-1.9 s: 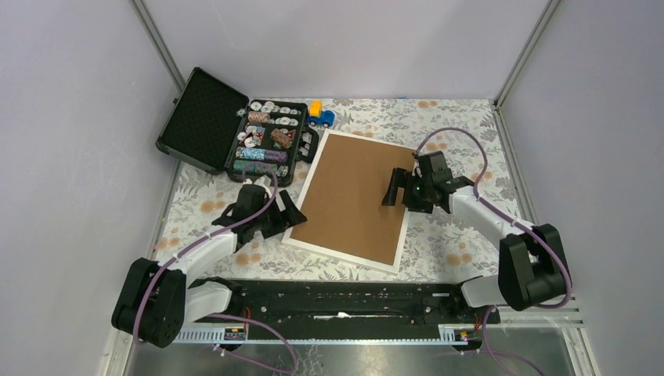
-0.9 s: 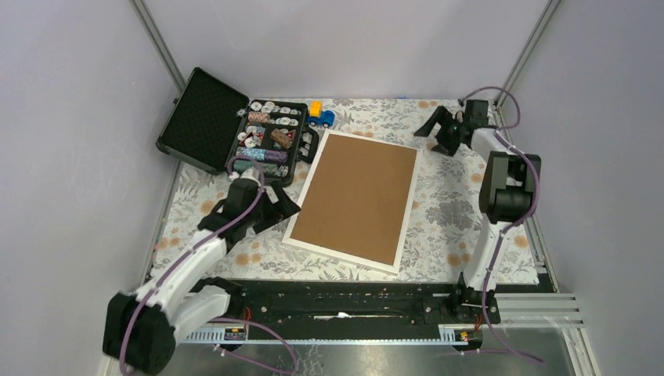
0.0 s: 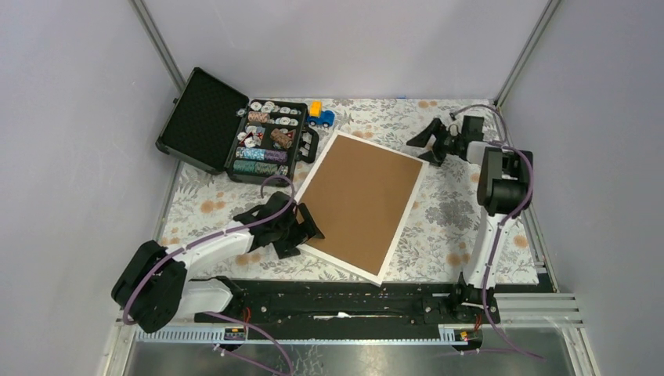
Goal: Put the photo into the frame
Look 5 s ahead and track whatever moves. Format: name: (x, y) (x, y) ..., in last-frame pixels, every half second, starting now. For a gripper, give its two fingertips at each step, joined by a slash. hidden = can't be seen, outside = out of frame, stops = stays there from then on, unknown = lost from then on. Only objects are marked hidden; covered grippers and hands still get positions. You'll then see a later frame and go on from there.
robot's left gripper: (299, 251)/(322, 236) (287, 234)/(311, 226) (392, 213)/(421, 226) (401, 216)/(420, 230) (394, 203)/(414, 217) (393, 199)/(413, 213) (391, 196)/(407, 209) (393, 193)/(415, 212) (394, 190)/(410, 207) (392, 185)/(406, 199) (389, 184)/(402, 196)
robot's right gripper: (407, 144)/(416, 157) (425, 161)/(441, 177) (435, 177)/(452, 197) (451, 179)/(466, 201) (445, 177)/(460, 198) (442, 179)/(456, 200) (440, 179)/(453, 200) (440, 180)/(452, 201) (440, 181)/(452, 202) (429, 187)/(442, 209) (417, 185)/(431, 205)

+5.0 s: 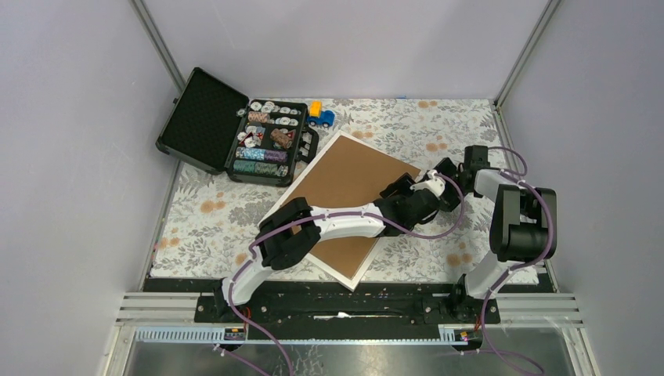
robot's left gripper: (389, 184)/(402, 196) (387, 181)/(401, 192) (387, 179)/(401, 190) (388, 179)/(401, 190) (388, 179)/(401, 189) (388, 179)/(400, 189) (388, 181)/(400, 189) (388, 181)/(400, 189) (388, 184)/(400, 192) (370, 189)/(394, 206) (303, 209)/(331, 205)
robot's right gripper: (417, 185)/(431, 204) (414, 181)/(425, 199) (412, 181)/(421, 197) (410, 184)/(418, 197) (410, 188)/(416, 197) (411, 190)/(415, 196) (411, 190)/(416, 195) (412, 189)/(417, 194) (412, 178)/(428, 195) (432, 172)/(449, 190) (419, 163)/(436, 179)

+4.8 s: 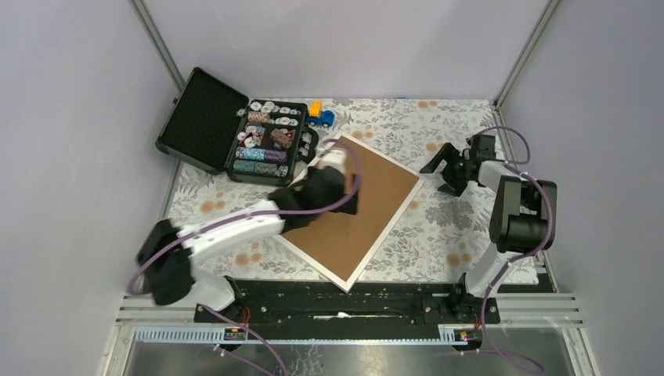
white picture frame: (343, 205) (343, 205) (345, 203) (352, 208) (357, 213) (356, 217) (358, 215) (356, 215) (356, 217) (365, 216) (389, 210)
brown backing board: (343, 205) (343, 205) (345, 203) (352, 208) (357, 213) (356, 217) (358, 215) (356, 215) (356, 217) (365, 216) (389, 210)
robot's left gripper: (327, 193)/(356, 199) (287, 249)/(309, 232) (294, 250)/(315, 232) (297, 246)/(324, 238) (285, 233)/(313, 227) (283, 230)/(310, 224) (287, 229)/(313, 221) (286, 233)/(312, 225) (286, 233)/(312, 225) (291, 229)/(317, 222) (317, 215)/(342, 211)
robot's right gripper: (422, 171)/(438, 187) (407, 157)/(423, 171) (403, 159)/(417, 173) (417, 179)/(435, 193) (415, 199)/(434, 211) (417, 201)/(438, 214) (415, 201)/(434, 213) (411, 194)/(427, 207) (403, 196)/(424, 204) (409, 203)/(434, 212) (437, 195)/(460, 210)

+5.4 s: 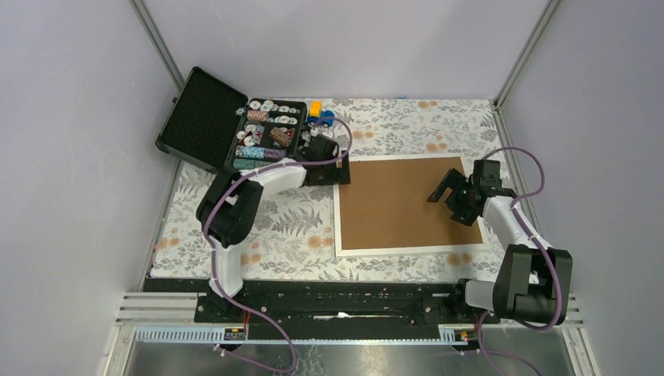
white picture frame: (405, 204) (405, 204) (400, 203) (378, 198) (374, 195) (370, 191) stops
brown backing board: (405, 204) (405, 204) (400, 203) (378, 198) (374, 195) (370, 191) stops
robot's left gripper: (322, 181)/(347, 179) (331, 171)/(355, 171) (337, 203)/(357, 207) (364, 217)/(390, 224) (398, 220)/(427, 229) (393, 216)/(422, 227) (407, 214)/(433, 228) (405, 211)/(423, 223) (402, 207)/(416, 219) (401, 207)/(422, 223) (400, 207)/(422, 223)
robot's right gripper: (429, 199)/(451, 216) (466, 175)/(489, 194) (458, 202)/(477, 222) (433, 203)/(448, 223) (450, 198)/(466, 220) (418, 197)/(433, 215) (460, 186)/(476, 209) (454, 193)/(470, 215) (451, 193)/(467, 215) stops

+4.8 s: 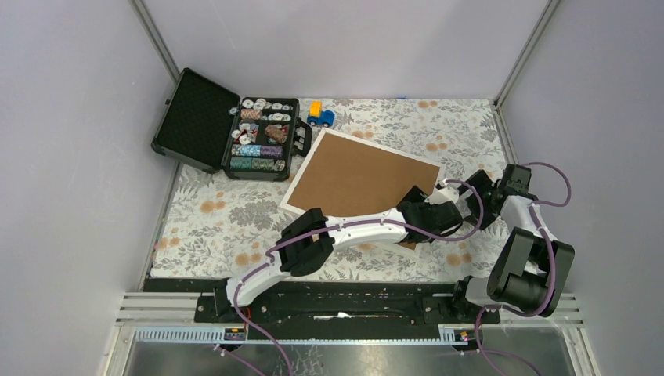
robot's left gripper: (401, 207)/(424, 224) (401, 206)/(420, 222) (403, 203)/(421, 220) (400, 198)/(421, 214) (399, 196)/(420, 212) stops
robot's right gripper: (448, 195)/(464, 217) (448, 196)/(463, 218) (445, 198)/(459, 219) (445, 196)/(458, 217) (434, 189)/(449, 209) (430, 190)/(445, 205) (430, 188)/(445, 203) (433, 188)/(440, 196) (429, 182)/(441, 196) (428, 184)/(438, 195) (428, 186)/(436, 195)

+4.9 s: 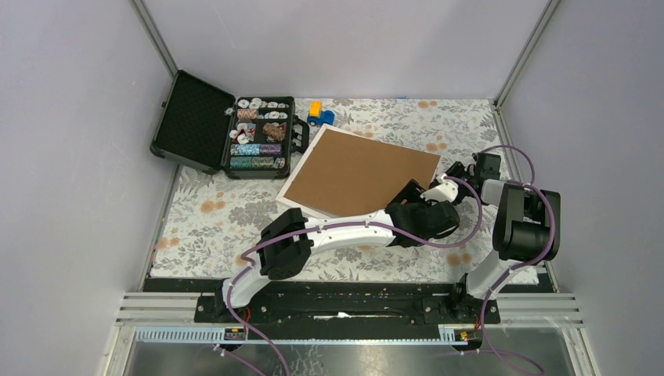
robot's left gripper: (396, 194)/(416, 209) (397, 195)/(416, 209) (391, 191)/(410, 205) (390, 190)/(409, 204) (390, 190)/(409, 204) (390, 190)/(409, 204) (390, 191)/(408, 204) (385, 189)/(408, 205) (373, 196)/(401, 208) (370, 200)/(396, 207) (311, 182)/(337, 180)
robot's right gripper: (428, 186)/(436, 195) (431, 190)/(434, 193) (429, 187)/(440, 199) (415, 200)/(426, 214) (407, 212)/(415, 220) (409, 216)/(414, 220) (406, 213)/(416, 222) (444, 199)/(462, 219) (440, 200)/(458, 220) (434, 199)/(450, 218) (425, 200)/(436, 211)

